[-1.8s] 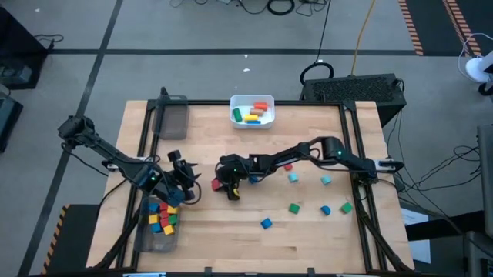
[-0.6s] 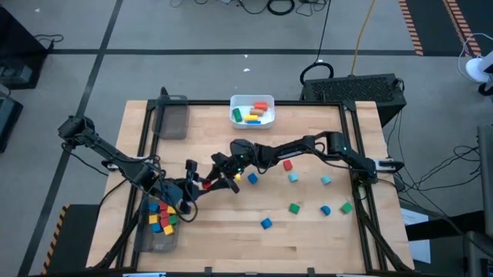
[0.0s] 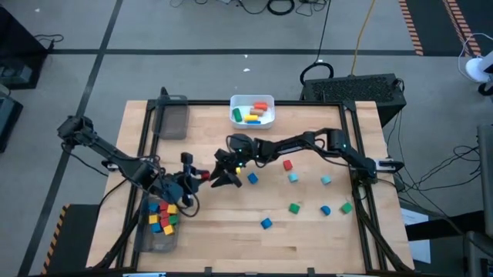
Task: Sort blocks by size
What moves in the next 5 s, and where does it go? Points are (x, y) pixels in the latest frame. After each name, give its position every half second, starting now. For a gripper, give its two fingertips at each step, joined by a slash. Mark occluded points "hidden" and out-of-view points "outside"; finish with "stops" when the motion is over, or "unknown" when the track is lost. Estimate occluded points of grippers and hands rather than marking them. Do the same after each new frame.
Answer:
red cube: (205, 175) hidden hidden hidden hidden hidden hidden hidden hidden hidden (178, 123)
red cube: (287, 165) (287, 165) (287, 165) (287, 165) (287, 165) (287, 165) (287, 165) (287, 165) hidden hidden (264, 146)
robot's left gripper: (209, 173)/(209, 178) (194, 139)/(196, 144) (179, 116)/(183, 119) (175, 111)/(179, 114) (174, 114)/(179, 117) (173, 115)/(178, 118) (171, 113)/(176, 116) (171, 112)/(176, 116) (171, 110)/(176, 113) (176, 112)/(181, 116) (187, 105)/(192, 109)
robot's right gripper: (210, 186)/(208, 181) (217, 181)/(216, 176) (219, 181)/(219, 176) (222, 176)/(221, 171) (243, 168)/(243, 161) (275, 163)/(277, 157) (284, 156)/(288, 150) (284, 156)/(291, 151) (284, 165)/(294, 159) (285, 166)/(291, 162) (272, 158)/(276, 155)

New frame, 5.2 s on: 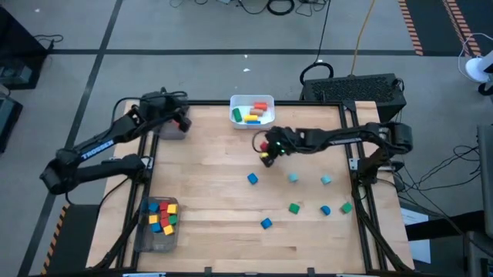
red cube: (264, 146) (227, 132) (207, 123) (199, 122) (199, 125) (204, 133) (204, 133) (204, 133) (204, 133) (199, 126) (183, 109)
robot's left gripper: (185, 102)/(189, 106) (172, 100)/(177, 104) (169, 100)/(174, 104) (173, 105)/(178, 109) (188, 118)/(190, 124) (196, 127)/(198, 133) (201, 124)/(204, 138) (206, 128)/(208, 141) (206, 131)/(207, 136) (200, 123)/(202, 127) (182, 106)/(186, 110)
robot's right gripper: (264, 150)/(267, 147) (223, 138)/(226, 133) (201, 126)/(204, 122) (199, 127)/(200, 124) (195, 125)/(195, 123) (208, 137)/(208, 135) (205, 134)/(204, 132) (205, 134)/(204, 132) (205, 134)/(204, 132) (205, 130)/(203, 127) (211, 130)/(210, 126)

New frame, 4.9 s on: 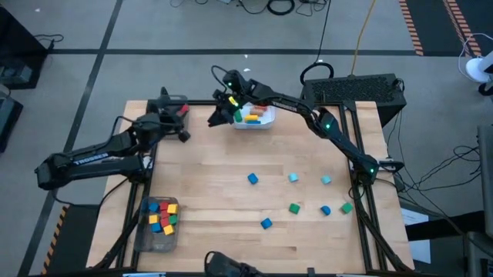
robot's left gripper: (184, 107)/(187, 110) (174, 106)/(178, 108) (175, 112)/(179, 114) (174, 110)/(182, 114) (173, 106)/(183, 111) (173, 105)/(184, 110) (174, 106)/(184, 110) (183, 104)/(193, 111) (201, 110)/(207, 120) (214, 119)/(216, 132) (221, 140)/(219, 153)
robot's right gripper: (208, 125)/(207, 122) (218, 142)/(218, 137) (230, 128)/(230, 121) (243, 118)/(244, 113) (261, 117)/(262, 114) (276, 139)/(277, 137) (276, 163)/(277, 160) (262, 171)/(262, 167) (255, 185)/(258, 175) (255, 181)/(261, 170) (247, 182)/(255, 171)

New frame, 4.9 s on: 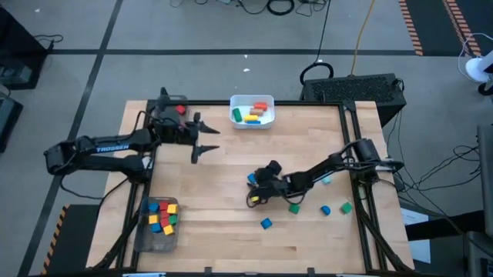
blue cube: (253, 178) (246, 179) (238, 180) (233, 179) (231, 176) (228, 165) (221, 142) (210, 118) hidden hidden hidden
robot's left gripper: (220, 133)/(219, 147) (227, 156)/(223, 169) (232, 173)/(225, 184) (233, 174)/(227, 184) (235, 171)/(229, 182) (234, 173)/(231, 179) (235, 156)/(234, 161) (211, 115)/(213, 119) (183, 104)/(186, 107) (175, 106)/(181, 109) (176, 106)/(183, 110)
robot's right gripper: (248, 183)/(255, 172) (249, 183)/(252, 178) (237, 188)/(239, 184) (228, 181)/(229, 177) (226, 179)/(227, 175) (226, 177)/(226, 173) (226, 174)/(227, 167) (246, 167)/(250, 161) (258, 171)/(263, 165) (277, 176)/(282, 170) (297, 181)/(302, 175)

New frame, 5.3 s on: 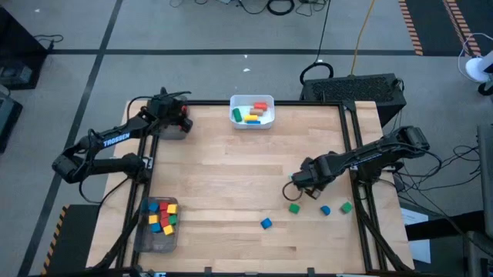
green cube: (347, 208) (347, 208) hidden hidden hidden hidden hidden hidden (265, 173) (257, 168) (254, 166)
blue block: (326, 210) (326, 210) hidden (326, 210) (326, 210) (324, 210) (314, 210) hidden (307, 212) stops
robot's left gripper: (183, 109)/(189, 114) (194, 113)/(199, 118) (203, 114)/(208, 120) (208, 117)/(212, 122) (212, 120)/(216, 125) (219, 126)/(221, 133) (227, 139)/(227, 148) (233, 157)/(231, 167) (244, 166)/(242, 175) (254, 162)/(251, 174) (255, 159)/(252, 174)
robot's right gripper: (319, 180)/(324, 173) (336, 197)/(339, 190) (347, 206)/(347, 193) (352, 216)/(351, 202) (350, 211)/(347, 198) (347, 211)/(346, 205) (325, 210)/(326, 204) (282, 194)/(283, 188) (261, 174)/(263, 169) (256, 173)/(257, 167) (251, 170)/(253, 164)

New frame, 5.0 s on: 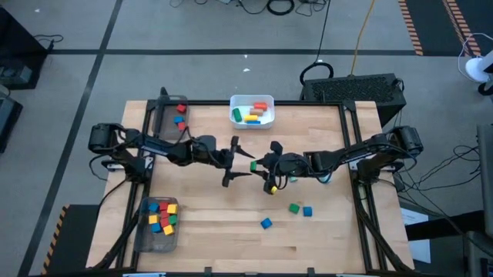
green cube: (254, 166) (253, 165) (253, 163) (248, 151) (234, 128) (204, 105) (184, 100) hidden hidden hidden hidden
robot's left gripper: (255, 159)/(252, 174) (255, 159)/(253, 172) (256, 158)/(254, 167) (256, 155)/(255, 163) (236, 123)/(238, 130) (203, 102)/(207, 106) (182, 102)/(187, 104) (177, 101)/(184, 104) (185, 99)/(191, 102) (199, 99)/(205, 105) (208, 103)/(212, 110)
robot's right gripper: (251, 170)/(253, 164) (251, 170)/(252, 163) (251, 168)/(252, 162) (251, 167)/(253, 158) (265, 166)/(270, 158) (276, 168)/(280, 162) (280, 166)/(285, 160) (280, 169)/(283, 162) (296, 174)/(299, 168) (328, 177)/(327, 169) (330, 182)/(326, 170)

